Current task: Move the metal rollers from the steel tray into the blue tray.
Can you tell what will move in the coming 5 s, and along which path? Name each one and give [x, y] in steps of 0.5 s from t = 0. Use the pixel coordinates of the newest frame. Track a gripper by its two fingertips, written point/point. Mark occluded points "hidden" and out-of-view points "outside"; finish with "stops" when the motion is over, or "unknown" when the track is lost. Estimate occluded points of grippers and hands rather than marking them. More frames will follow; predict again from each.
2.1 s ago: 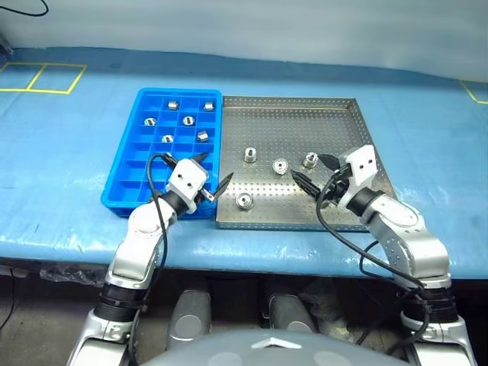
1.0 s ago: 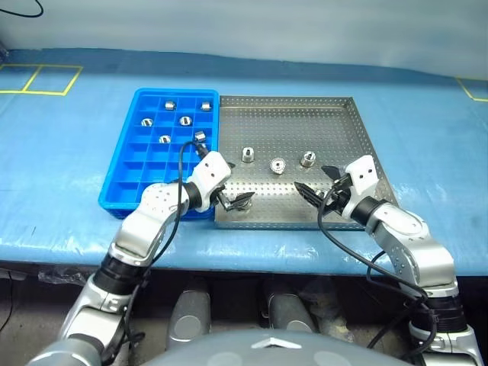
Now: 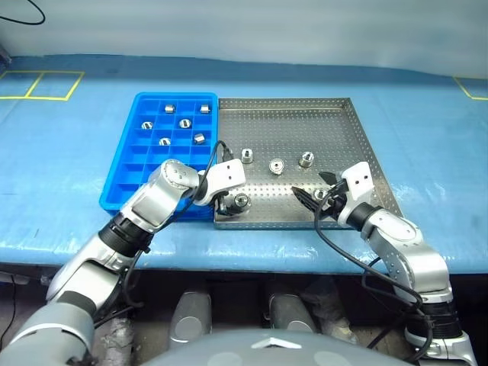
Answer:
metal roller: [241, 201] [244, 193] [246, 184] [252, 181] [252, 181] [263, 183] [294, 178] [316, 170] [323, 169] stops
metal roller: [247, 156] [245, 155] [242, 153] hidden hidden [239, 154] [239, 154] [239, 154] [237, 154] [239, 154] [236, 149]
metal roller: [276, 166] [274, 166] [271, 165] [271, 165] [271, 165] [268, 165] stops
metal roller: [307, 159] [304, 159] [302, 158] [302, 158] [302, 157] [298, 156] stops
metal roller: [320, 196] [319, 195] [316, 194] [316, 194] [316, 194] [313, 192] stops
left gripper: [242, 188]/[246, 207] [247, 184]/[250, 204] [252, 179]/[257, 201] [248, 169]/[253, 188] [250, 165]/[256, 182] [254, 185]/[260, 194] [254, 185]/[258, 190] [245, 153]/[251, 159] [246, 152]/[252, 156] [240, 149]/[250, 154] [237, 145]/[248, 151]

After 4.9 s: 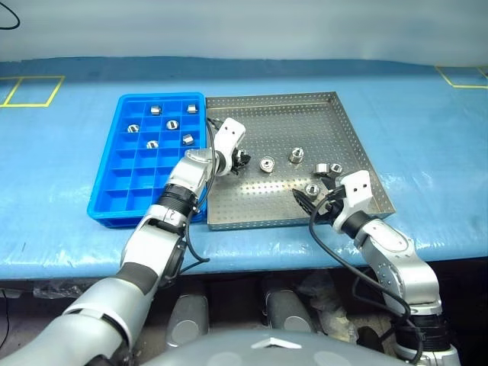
metal roller: [322, 169] [320, 168] hidden hidden hidden hidden [317, 165] [318, 165] [315, 165] hidden [366, 188]
metal roller: [239, 156] [226, 124] hidden hidden hidden [138, 156] [119, 165] [120, 165] [117, 165] [133, 158] [170, 145]
metal roller: [267, 164] [265, 164] [269, 164] [274, 165] [278, 165] [279, 165] [262, 163] [262, 163] [257, 161] [165, 113] hidden
metal roller: [296, 156] [294, 155] [299, 156] [304, 157] [308, 158] [310, 159] [291, 153] [292, 153] [290, 153] [304, 157] [340, 169]
metal roller: [335, 170] [333, 169] [338, 171] [343, 173] [348, 175] hidden [330, 167] [330, 167] [328, 166] [344, 174] [379, 194]
left gripper: [241, 151]/[251, 157] [223, 120]/[236, 126] [178, 119]/[193, 121] [152, 135]/[168, 136] [127, 152]/[152, 152] [177, 103]/[214, 109] [249, 134]/[275, 142] [255, 156]/[272, 166] [254, 156]/[266, 164] [159, 114]/[174, 111] [149, 172]/[165, 173]
right gripper: [292, 189]/[320, 177] [293, 187]/[321, 175] [287, 184]/[314, 171] [281, 182]/[307, 169] [276, 181]/[302, 167] [284, 178]/[312, 165] [294, 181]/[323, 170] [294, 181]/[323, 170] [293, 185]/[322, 174] [273, 176]/[300, 163] [250, 175]/[272, 158]

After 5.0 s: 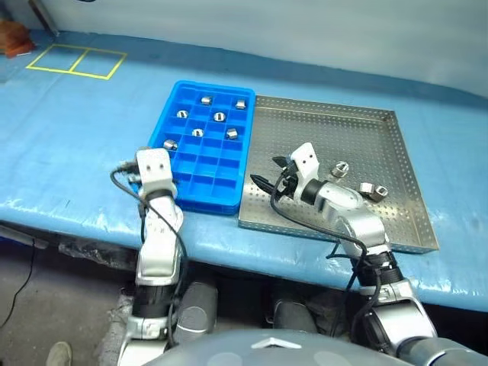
metal roller: [366, 188] [376, 194] [380, 197] [368, 189] hidden hidden [304, 161] [294, 158] [282, 156] [283, 156] [294, 158]
metal roller: [170, 145] [180, 142] [183, 141] [170, 144] [162, 147] [153, 150] [117, 167] [91, 181] [77, 189] [78, 189] [110, 170]
metal roller: hidden hidden hidden hidden hidden [142, 193] [111, 214] [89, 230] [78, 240] [78, 239] [106, 217]
metal roller: [340, 169] [350, 175] [353, 176] [342, 170] hidden hidden [278, 149] [268, 148] [259, 147] [256, 146] hidden
metal roller: hidden hidden hidden hidden hidden [333, 204] [306, 190] [287, 183] [276, 180] [278, 181] [287, 183]
metal roller: [379, 194] [389, 201] [393, 203] [381, 195] [373, 189] [365, 184] [330, 168] [306, 159] [294, 155] [295, 156] [325, 166]
left gripper: [149, 172]/[165, 173] [158, 169]/[176, 169] [154, 145]/[172, 144] [147, 164]/[170, 164] [172, 144]/[203, 147] [223, 101]/[259, 109] [256, 131]/[280, 140] [261, 140]/[281, 145] [252, 140]/[269, 143] [232, 134]/[248, 138] [192, 129]/[211, 130]
right gripper: [250, 175]/[272, 158] [251, 179]/[271, 160] [255, 179]/[278, 162] [260, 179]/[284, 163] [272, 170]/[298, 157] [290, 155]/[320, 146] [322, 165]/[358, 163] [338, 170]/[376, 170] [340, 172]/[378, 172] [332, 169]/[368, 167] [304, 160]/[337, 154]

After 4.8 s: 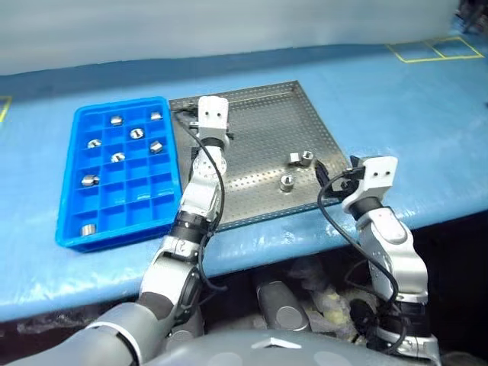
metal roller: [294, 158] hidden hidden hidden [321, 165] [304, 161] [286, 156] [287, 156] hidden hidden hidden
metal roller: [90, 181] [141, 155] [140, 155] [139, 156] [127, 162] [104, 175] [84, 186] [86, 185] [114, 169] [128, 161] [130, 160]
metal roller: [88, 230] [132, 199] [132, 199] [130, 200] [120, 207] [99, 222] [83, 235] [84, 234] [108, 216] [120, 206] [122, 205]
metal roller: hidden hidden hidden hidden [140, 183] [123, 192] [107, 202] [108, 202] [133, 188] [146, 180] [147, 179]
metal roller: [287, 183] hidden hidden hidden [310, 190] [295, 185] [276, 177] [267, 168] hidden [233, 176] [237, 175]
metal roller: [306, 159] [353, 176] [353, 176] hidden [333, 168] [316, 162] [298, 156] [299, 156] hidden [337, 169] [341, 171]
left gripper: [207, 120]/[225, 122] [170, 142]/[191, 143] [156, 162]/[177, 162] [148, 167]/[171, 167] [220, 145]/[248, 152] [269, 152]/[296, 165] [273, 165]/[297, 178] [263, 159]/[284, 166] [246, 156]/[271, 163] [232, 146]/[262, 155] [210, 134]/[242, 145]
right gripper: [316, 161]/[352, 156] [284, 159]/[315, 151] [283, 162]/[313, 153] [286, 165]/[316, 156] [306, 164]/[339, 159] [331, 171]/[367, 169] [338, 174]/[375, 174] [326, 167]/[363, 165] [306, 161]/[339, 156] [279, 170]/[308, 160] [256, 175]/[281, 163]

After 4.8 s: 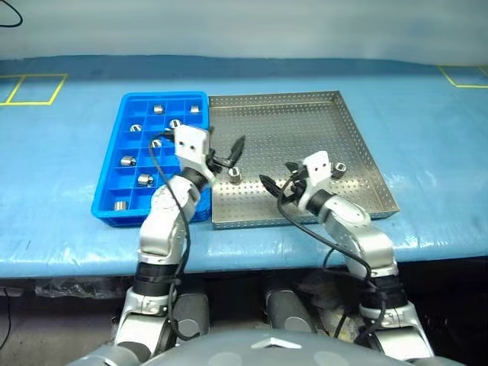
metal roller: hidden hidden hidden [340, 174] [361, 186] [381, 199] [396, 208] hidden [335, 173] [337, 173] [332, 169]
metal roller: [128, 161] [133, 159] [138, 157] [142, 155] [162, 149] [183, 143] [195, 139] [171, 145] [136, 158] [138, 157] [140, 156]
metal roller: [120, 206] [125, 203] [129, 200] [132, 198] [150, 191] [168, 183] [178, 179] [157, 187] [127, 202] stops
metal roller: [146, 180] [150, 178] [154, 176] [158, 175] [176, 169] [194, 164] [207, 160] hidden [153, 177] stops
metal roller: [235, 175] [239, 174] [244, 173] [247, 169] [244, 159] [240, 150] [235, 147] [214, 153] [182, 159] stops
metal roller: [339, 170] [344, 172] [349, 175] [353, 177] [374, 191] [395, 205] [408, 212] [387, 196] [347, 175] [348, 175] [340, 169]
left gripper: [213, 127]/[245, 136] [207, 145]/[237, 160] [201, 164]/[228, 184] [195, 178]/[221, 202] [188, 178]/[216, 200] [181, 177]/[210, 198] [184, 172]/[214, 194] [217, 157]/[245, 181] [228, 159]/[252, 184] [226, 162]/[250, 186] [223, 158]/[248, 181]
right gripper: [259, 175]/[286, 163] [251, 175]/[274, 164] [243, 176]/[261, 165] [236, 172]/[252, 162] [233, 163]/[249, 153] [230, 154]/[245, 144] [239, 149]/[257, 137] [296, 150]/[316, 142] [329, 161]/[352, 153] [328, 176]/[347, 164] [322, 169]/[338, 158]

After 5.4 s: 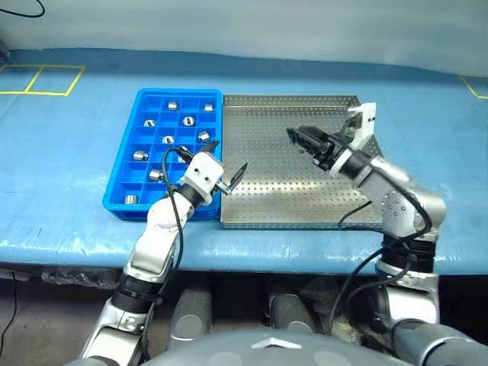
metal roller: [303, 148] [277, 127] [270, 136] [264, 142] [258, 149] [258, 147] [204, 142] [183, 169] [177, 178] hidden [194, 192]
metal roller: [141, 156] [136, 157] [135, 158] [135, 158] [135, 158] [134, 158] [137, 157] [140, 156] [141, 156] [149, 153] [165, 147]
metal roller: [131, 200] [128, 201] [127, 202] [127, 202] [127, 202] [125, 203] [128, 201] [131, 200] [130, 200] hidden [152, 188]
metal roller: [156, 175] [152, 177] [151, 178] [151, 178] [151, 178] [150, 178] [153, 177] hidden hidden hidden [178, 168]
metal roller: [185, 158] [181, 159] [180, 159] [180, 159] [180, 159] [179, 159] hidden [185, 158] [185, 158] [193, 156] [207, 154]
metal roller: [307, 143] [279, 114] [271, 122] [265, 129] [259, 136] [276, 114] [252, 135] [244, 152] [236, 157] [222, 162] [227, 176]
left gripper: [219, 141]/[247, 162] [258, 132]/[287, 157] [258, 133]/[285, 154] [255, 135]/[279, 152] [252, 138]/[274, 149] [255, 138]/[274, 146] [201, 133]/[221, 139] [177, 163]/[196, 166] [167, 172]/[190, 175] [155, 169]/[190, 174] [146, 163]/[183, 169]
right gripper: [287, 130]/[301, 127] [281, 104]/[283, 90] [270, 114]/[275, 100] [263, 122]/[269, 108] [255, 130]/[262, 117] [273, 107]/[283, 92] [247, 131]/[247, 118] [234, 143]/[246, 139] [224, 148]/[239, 144] [206, 157]/[222, 148] [199, 173]/[222, 159]

